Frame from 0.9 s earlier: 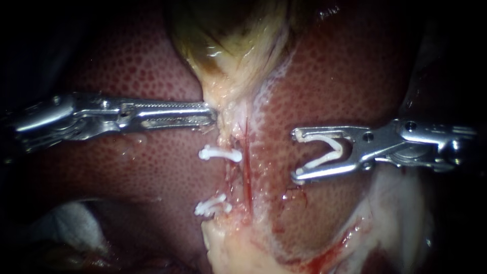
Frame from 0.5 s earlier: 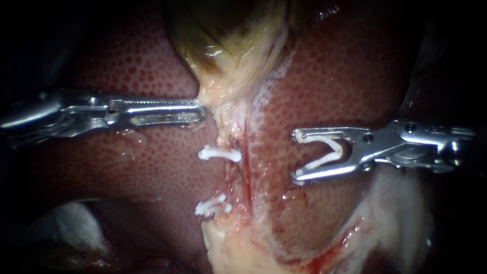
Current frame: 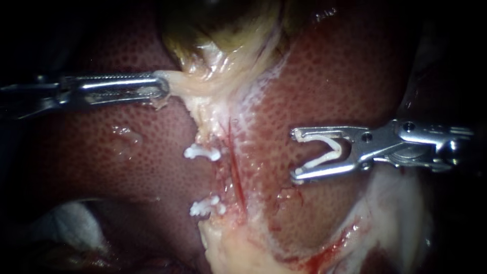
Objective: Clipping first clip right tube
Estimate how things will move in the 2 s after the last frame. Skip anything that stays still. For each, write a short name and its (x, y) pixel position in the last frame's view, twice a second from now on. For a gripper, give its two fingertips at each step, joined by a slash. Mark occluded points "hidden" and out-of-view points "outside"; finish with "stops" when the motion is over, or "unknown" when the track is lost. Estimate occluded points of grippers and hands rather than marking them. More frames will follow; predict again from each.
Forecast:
white surgical clip: (317, 154) (308, 160) (269, 179) (246, 197) (240, 208)
right gripper: (292, 132)/(293, 178) (283, 140)/(283, 184) (250, 162)/(246, 199) (226, 180)/(227, 216) (224, 191)/(221, 228)

